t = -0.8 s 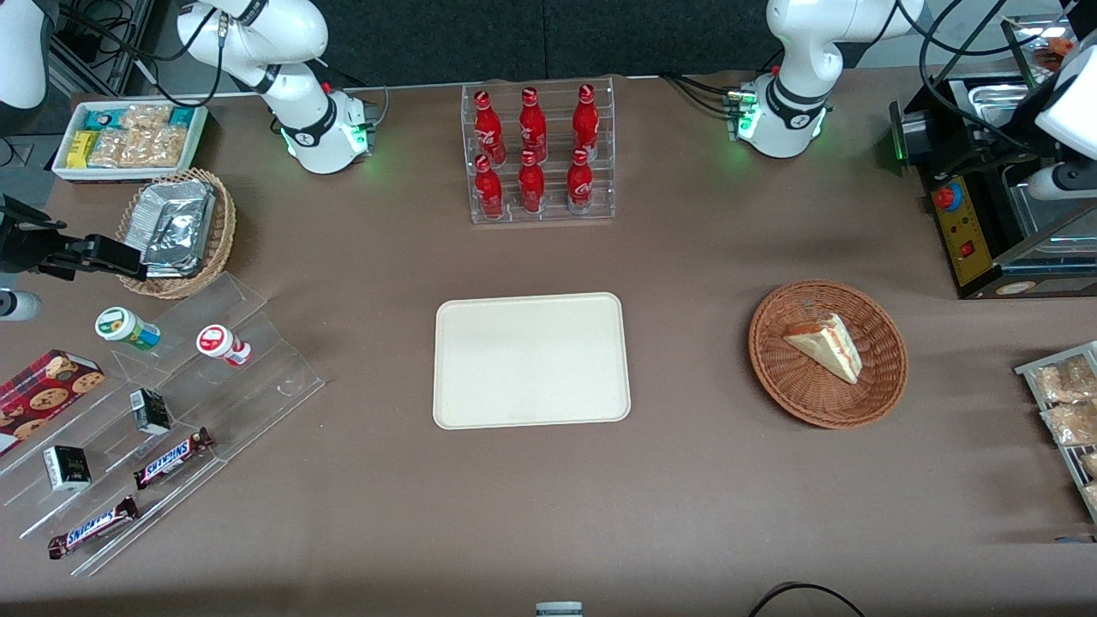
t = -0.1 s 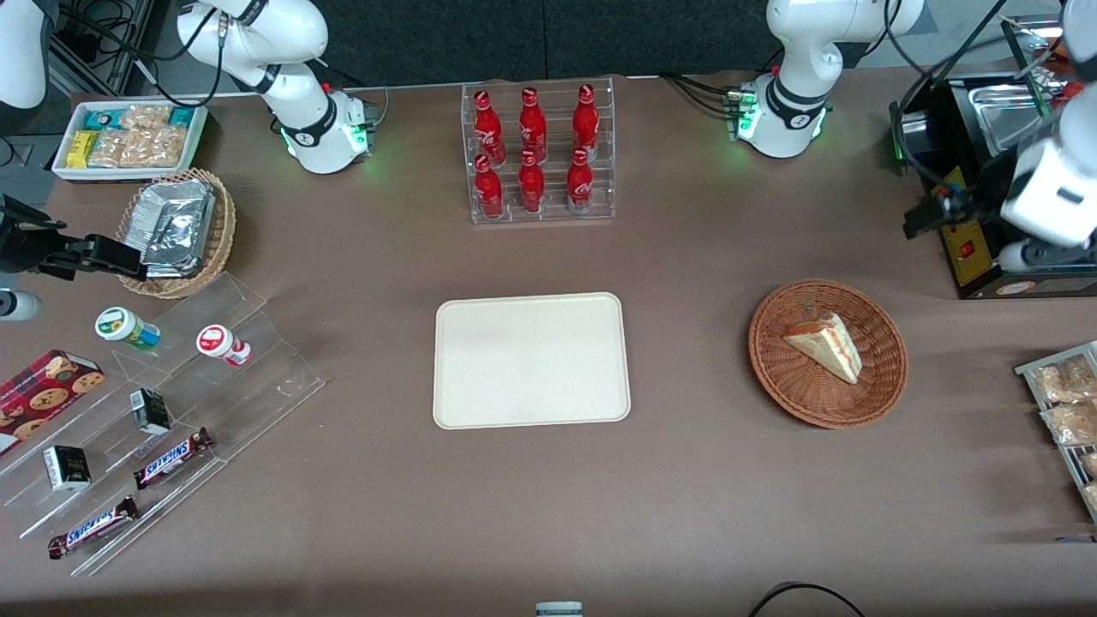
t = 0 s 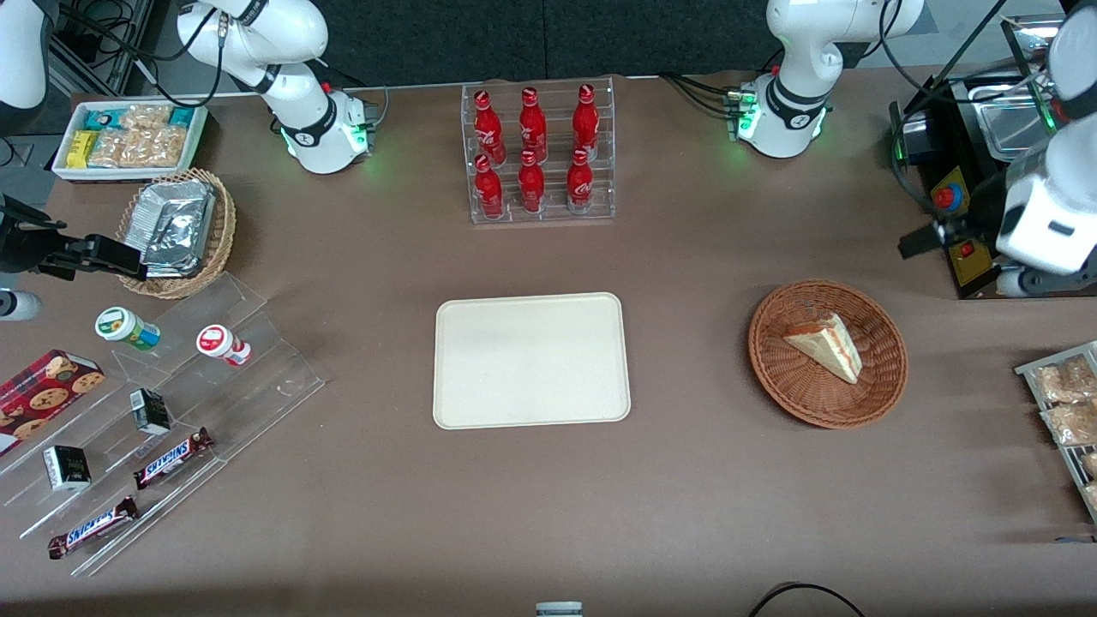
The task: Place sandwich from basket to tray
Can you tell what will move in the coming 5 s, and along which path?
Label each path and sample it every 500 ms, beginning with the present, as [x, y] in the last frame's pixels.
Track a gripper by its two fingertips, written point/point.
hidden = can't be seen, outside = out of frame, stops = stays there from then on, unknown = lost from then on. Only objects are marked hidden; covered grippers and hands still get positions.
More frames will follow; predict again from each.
triangular sandwich: [828, 346] [828, 346] [828, 346] [828, 348] [828, 349] [828, 350] [828, 351] [828, 351] [829, 341] [749, 344] [639, 354]
gripper: [904, 254]/[964, 232] [869, 330]/[898, 287] [846, 340]/[865, 299] [835, 340]/[853, 301] [834, 345]/[851, 307] [825, 351]/[842, 314] [819, 351]/[836, 315] [811, 342]/[819, 326] [817, 333]/[821, 327] [777, 297]/[784, 291] [627, 330]/[635, 326]

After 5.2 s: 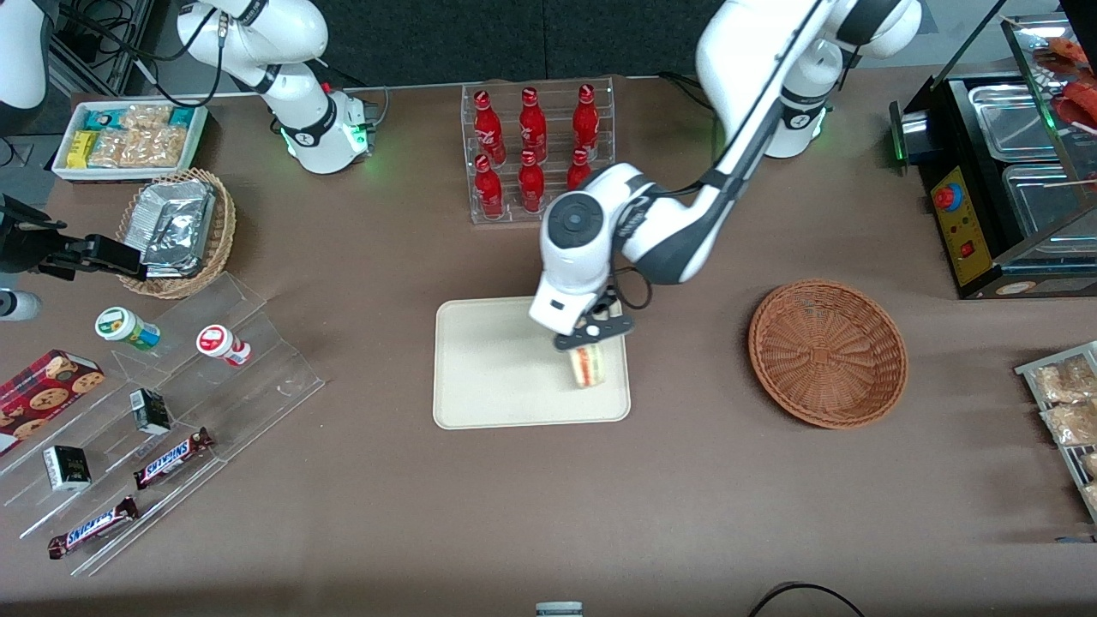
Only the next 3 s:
triangular sandwich: [586, 358] [562, 362] stops
gripper: [576, 324]/[584, 321] [545, 330]/[553, 329] [553, 335]/[560, 335] [548, 339]/[569, 337] [549, 343]/[600, 333] [667, 311]/[725, 287] [796, 276]/[864, 256]

